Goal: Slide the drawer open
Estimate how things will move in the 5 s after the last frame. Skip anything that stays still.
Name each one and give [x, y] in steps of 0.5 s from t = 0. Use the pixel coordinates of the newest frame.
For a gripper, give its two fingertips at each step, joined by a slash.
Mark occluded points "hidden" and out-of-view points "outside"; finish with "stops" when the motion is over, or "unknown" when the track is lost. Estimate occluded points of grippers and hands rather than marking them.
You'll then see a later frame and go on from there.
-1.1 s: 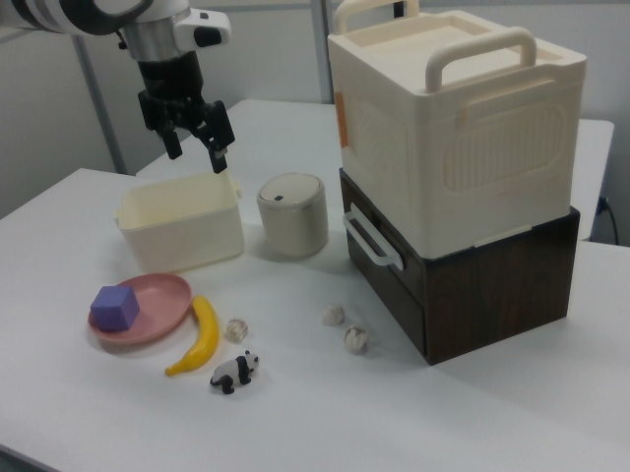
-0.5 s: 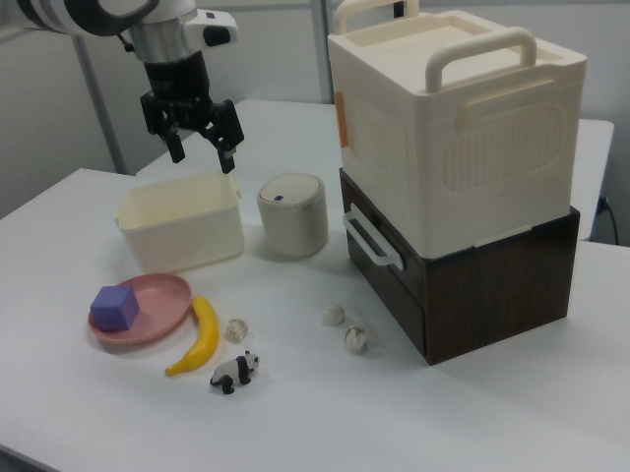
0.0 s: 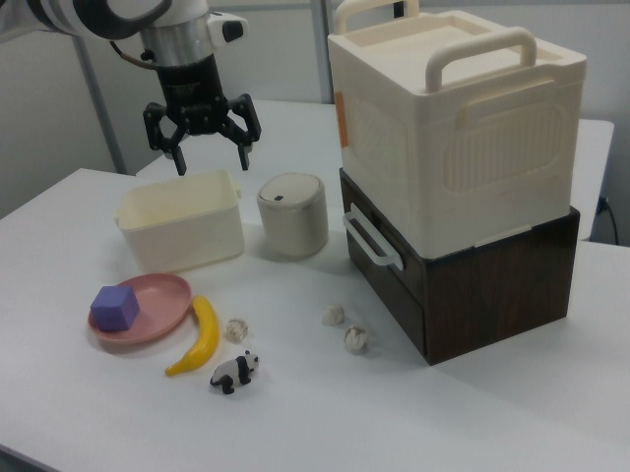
dark wooden drawer with white handle: [409, 234] [409, 234] [409, 234] [409, 234] [409, 234] [409, 234] [409, 234] [406, 235] [396, 239] [386, 243] [374, 248]
gripper: [247, 169]/[188, 175] [262, 174]/[203, 190] [310, 207]/[259, 228] [342, 225]/[294, 249] [358, 216]/[311, 243] [379, 241]/[335, 268] [381, 247]/[337, 273] [377, 254]/[333, 279] [363, 255]/[318, 278] [342, 260]/[295, 279] [315, 256]/[267, 273]

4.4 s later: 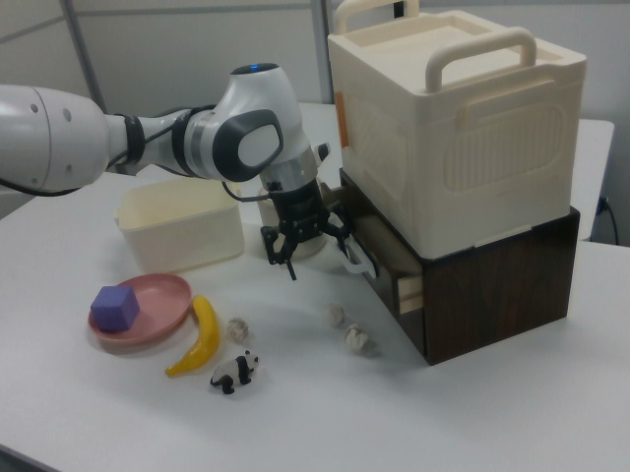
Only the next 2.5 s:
dark wooden drawer with white handle: [388, 242] [375, 247] [363, 252] stops
gripper: [346, 259]/[299, 279] [315, 256]/[267, 273] [307, 242]/[257, 254] [261, 199]/[208, 196] [238, 188]/[192, 178] [238, 181]/[192, 171]

